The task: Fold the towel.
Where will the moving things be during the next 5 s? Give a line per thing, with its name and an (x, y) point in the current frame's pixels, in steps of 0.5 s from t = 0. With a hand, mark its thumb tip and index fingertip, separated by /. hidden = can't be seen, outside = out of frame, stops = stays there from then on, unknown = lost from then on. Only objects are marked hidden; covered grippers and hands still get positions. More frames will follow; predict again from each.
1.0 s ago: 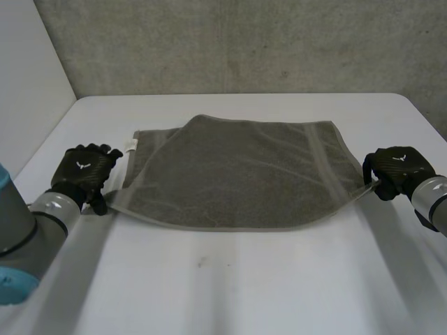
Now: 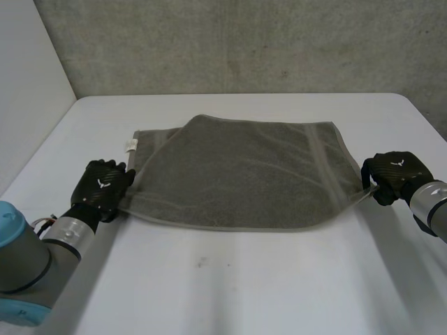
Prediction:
gray towel: (244, 174) (248, 175) (252, 183) (256, 195) (256, 183) (251, 185) (270, 187) (289, 189) (307, 191) (297, 193) (272, 195)
left hand: (115, 211)/(133, 174) (108, 204)/(124, 172) (105, 203)/(122, 175) (116, 197)/(136, 175) (141, 157)/(159, 134) (129, 158)/(157, 111) (129, 172)/(152, 118) (130, 186)/(146, 125) (130, 200)/(140, 133) (130, 200)/(140, 133) (133, 204)/(145, 137)
right hand: (376, 195)/(366, 187) (401, 188)/(389, 182) (419, 181)/(405, 171) (418, 169)/(403, 152) (391, 152)/(380, 127) (391, 145)/(379, 91) outside outside outside (330, 133)/(314, 107) (248, 218)/(213, 164)

